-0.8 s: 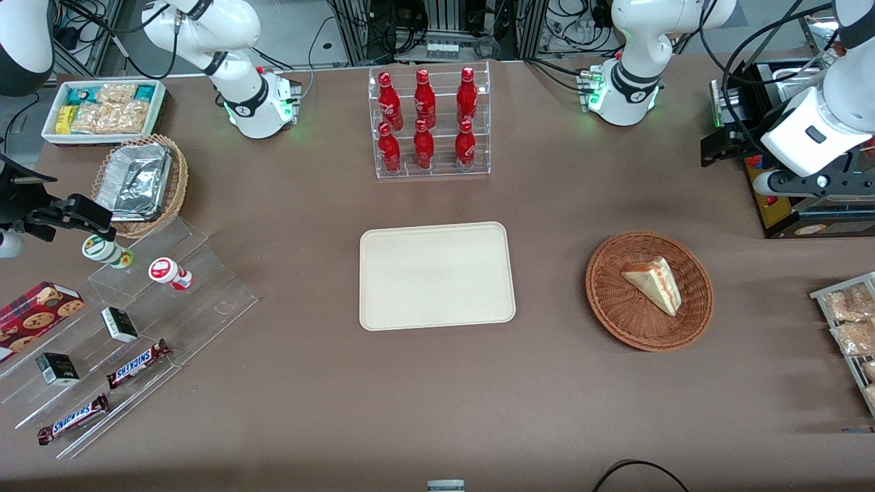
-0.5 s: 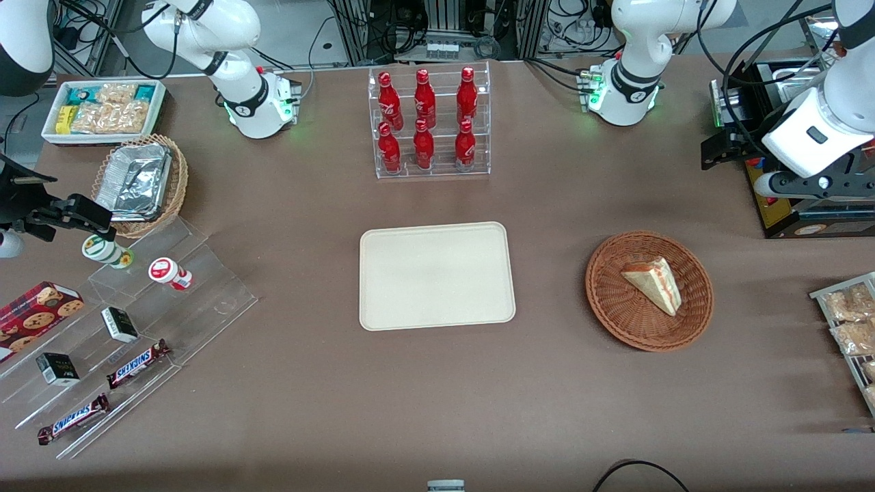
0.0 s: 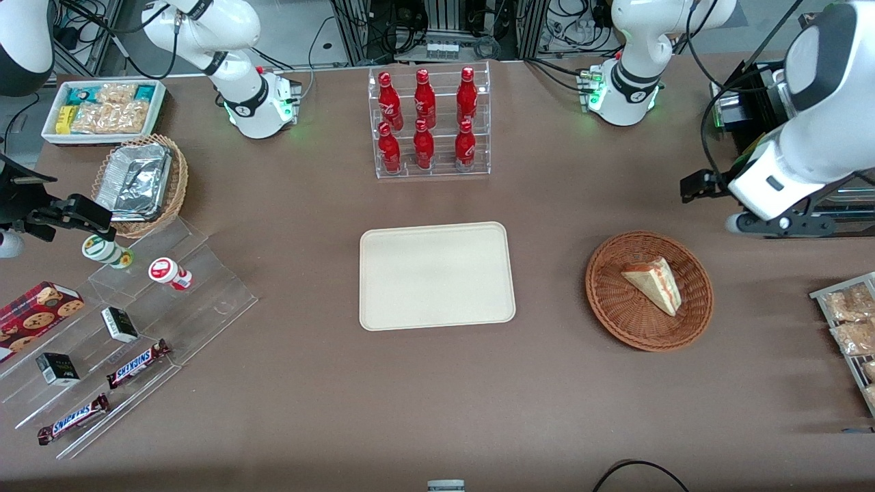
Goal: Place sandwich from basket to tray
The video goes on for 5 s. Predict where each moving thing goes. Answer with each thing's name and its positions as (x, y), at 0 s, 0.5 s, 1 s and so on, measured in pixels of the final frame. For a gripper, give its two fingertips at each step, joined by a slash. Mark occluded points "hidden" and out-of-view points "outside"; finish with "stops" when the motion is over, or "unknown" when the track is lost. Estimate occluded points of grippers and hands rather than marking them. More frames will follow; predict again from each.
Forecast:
wrapped triangular sandwich: (656, 284) (656, 284) (656, 284) (656, 284) (656, 284) (656, 284) (657, 285) (657, 287) (638, 281) (613, 274) (560, 271)
gripper: (685, 199)/(736, 201) (662, 240)/(707, 242) (656, 265)/(695, 256) (658, 285)/(679, 256) (652, 289)/(671, 259) (645, 287)/(665, 257) (642, 286)/(662, 257) (645, 280)/(655, 265) (657, 276)/(661, 270) (625, 267)/(630, 262) (546, 247)/(553, 245)

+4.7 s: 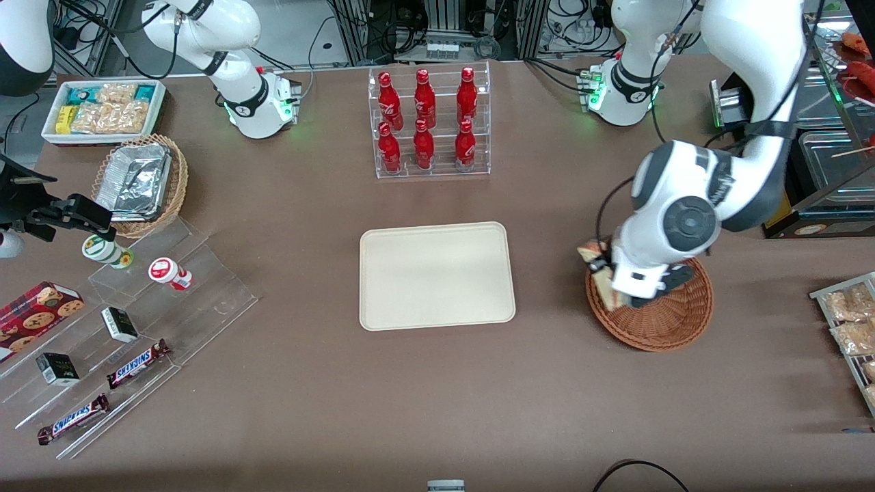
wrapped triangular sandwich: (606, 272) (541, 271) (476, 270) (448, 275) (442, 283) stops
gripper: (604, 261)/(610, 257) (518, 245)/(524, 243) (462, 246)/(468, 245) (449, 265)/(455, 263) (439, 267)/(445, 266) (437, 265)/(443, 263) (431, 267)/(448, 262) (421, 266)/(457, 255) (445, 250)/(486, 238) (534, 257)/(580, 246) (589, 249)/(637, 240)

